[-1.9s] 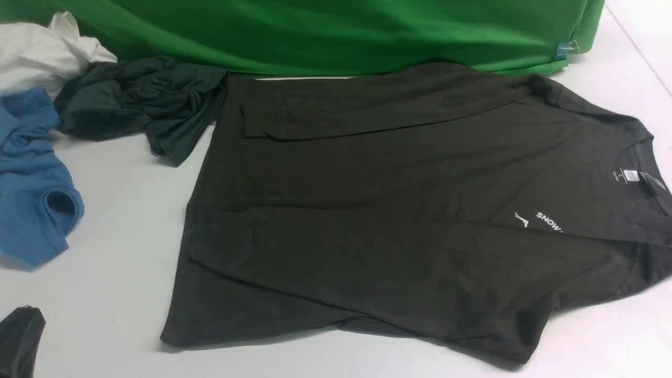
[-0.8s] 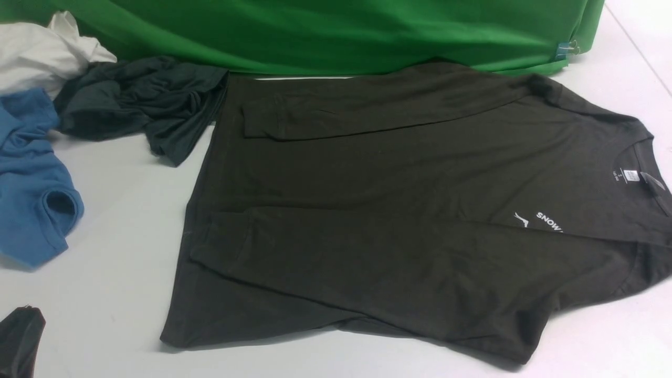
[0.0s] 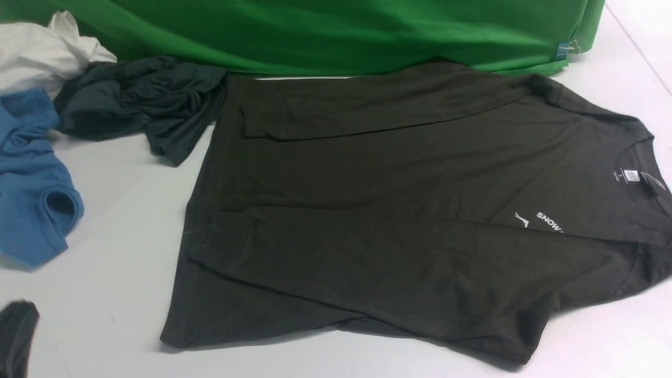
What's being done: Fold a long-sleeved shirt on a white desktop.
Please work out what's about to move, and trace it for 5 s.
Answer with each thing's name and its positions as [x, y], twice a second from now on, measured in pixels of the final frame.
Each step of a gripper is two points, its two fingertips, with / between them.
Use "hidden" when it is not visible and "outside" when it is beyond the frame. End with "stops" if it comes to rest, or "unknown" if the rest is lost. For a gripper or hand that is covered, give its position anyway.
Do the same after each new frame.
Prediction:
robot's left gripper: [24, 316]/[27, 316] outside outside [88, 139]/[91, 139] [162, 248]/[197, 242] [191, 266]/[228, 256] [200, 256]/[225, 250] [202, 267]/[219, 263] [207, 252]/[220, 250] [216, 212]/[220, 212] [230, 109]/[233, 110]
robot's right gripper: outside outside outside [636, 105]/[661, 105] [557, 174]/[580, 167] [556, 163]/[578, 157] [555, 155]/[577, 151] stops

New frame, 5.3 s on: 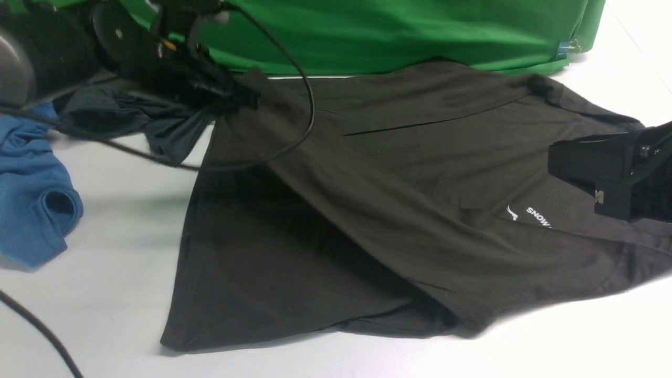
dark gray long-sleeved shirt: [404, 202] [404, 199] [404, 194] [402, 186] [402, 186] [402, 186] [404, 193] [404, 201] [403, 205] [404, 213] [404, 217]
robot's left gripper: [234, 97]/[237, 98] [245, 58]/[249, 59] [271, 48]/[274, 49] outside outside outside outside outside outside [260, 114]/[264, 116] [230, 142]/[254, 153]
robot's right gripper: [555, 155]/[577, 151] [607, 214]/[636, 208] [544, 212]/[567, 208] [427, 258]/[443, 246] [342, 290]/[343, 288] [344, 292]/[349, 288] [367, 321]/[372, 316] [385, 334]/[390, 329] [421, 316]/[438, 296] [450, 297]/[470, 276] [453, 297]/[473, 275]

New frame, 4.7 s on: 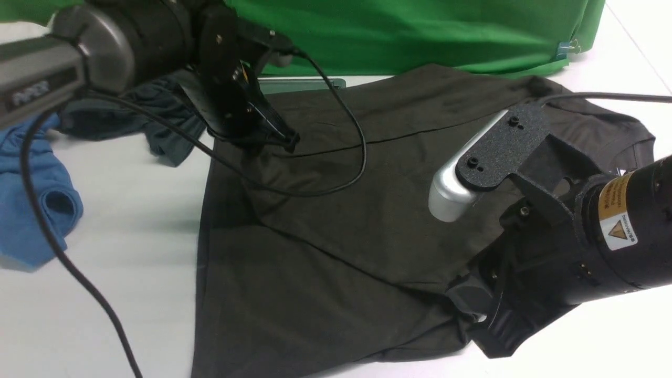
robot's left gripper: [252, 145]/[256, 147] [208, 129]/[251, 145] [204, 132]/[242, 121] [245, 150]/[276, 135] [246, 150]/[276, 136] [251, 145]/[267, 137] [255, 125]/[257, 124] [243, 101]/[245, 100] [254, 99]/[256, 99] [239, 200]/[246, 198] [154, 276]/[213, 274]
robot's right gripper: [453, 296]/[472, 274] [453, 292]/[473, 270] [444, 209]/[467, 188] [443, 207]/[467, 188] [443, 208]/[467, 189] [443, 208]/[467, 189] [444, 209]/[468, 190] [535, 172]/[563, 152] [622, 87]/[660, 69] [576, 99]/[610, 82] [571, 98]/[604, 81]

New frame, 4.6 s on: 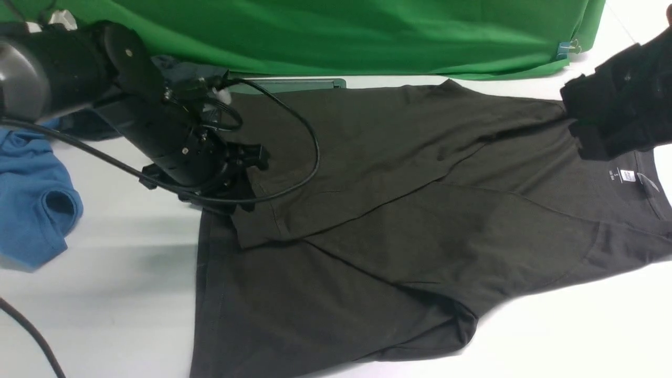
dark gray long-sleeved shirt: [404, 220] [404, 220] [404, 220] [403, 220] [396, 216] [394, 214] [394, 214] [393, 215] [391, 219] [390, 216] [388, 208]
robot's left gripper: [236, 205]/[251, 203] [150, 314]/[211, 308] outside outside [116, 307]/[119, 306] [105, 319]/[109, 318] [110, 317]/[114, 316] [113, 314]/[116, 313] [98, 313]/[102, 312] [83, 318]/[87, 318] [87, 236]/[91, 235]
robot's right gripper: [572, 98]/[606, 81] [567, 94]/[601, 76] [547, 76]/[580, 59] [529, 133]/[558, 113] [516, 237]/[539, 220] [571, 297]/[592, 277] [602, 335]/[618, 302] [563, 312]/[570, 292] [592, 292]/[593, 289] [627, 280]/[629, 277] [619, 244]/[621, 242]

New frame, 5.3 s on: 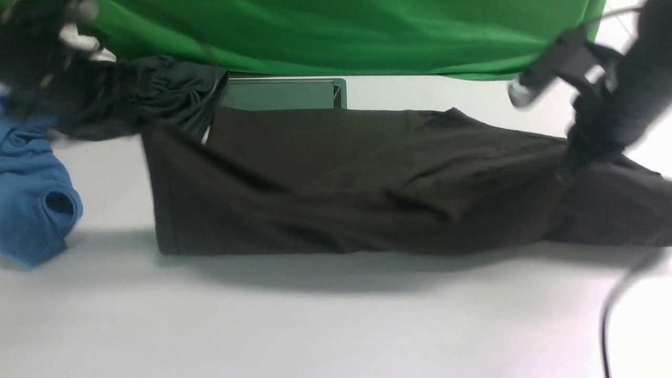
dark gray long-sleeved shirt: [388, 187] [402, 176] [405, 174] [405, 174] [405, 174] [405, 174] [405, 174] [405, 174] [405, 174] [406, 174] [415, 167]
robot's left gripper: [136, 125]/[139, 124] [212, 106]/[214, 106] [183, 89]/[210, 88] [154, 106]/[192, 106] [162, 142]/[198, 142] [163, 141]/[199, 140] [163, 140]/[199, 139] [163, 139]/[199, 138] [163, 138]/[199, 137] stops
robot's right gripper: [578, 163]/[580, 162] [543, 121]/[545, 120] [515, 98]/[538, 82] [448, 169]/[453, 143] [431, 170]/[433, 151] [430, 142]/[430, 140] [441, 180]/[445, 140] [433, 177]/[433, 146] [435, 193]/[435, 165] [429, 163]/[429, 159] [445, 84]/[447, 81]

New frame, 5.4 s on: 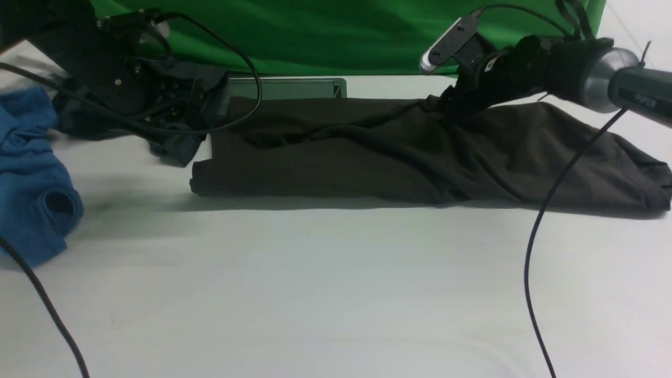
dark gray long-sleeved shirt: [430, 154] [430, 154] [432, 156] [405, 198] [372, 248] [368, 255] [368, 255] [368, 255] [365, 253] [360, 250] [366, 253]
robot's left gripper: [167, 136]/[203, 134] [176, 173]/[212, 164] [217, 182]/[241, 172] [186, 211]/[191, 210] [90, 304]/[98, 302] [91, 159]/[132, 165] [142, 177]/[150, 208] [149, 197]/[152, 221] [154, 203]/[155, 205] [155, 157]/[155, 159] [167, 186]/[168, 187]
robot's right gripper: [444, 102]/[461, 86] [519, 44]/[541, 37] [587, 192]/[594, 193] [601, 236]/[602, 236] [635, 291]/[637, 291] [611, 158]/[617, 156] [549, 178]/[561, 166] [547, 176]/[561, 163] [547, 175]/[561, 162] [546, 174]/[561, 161] [536, 195]/[550, 183]

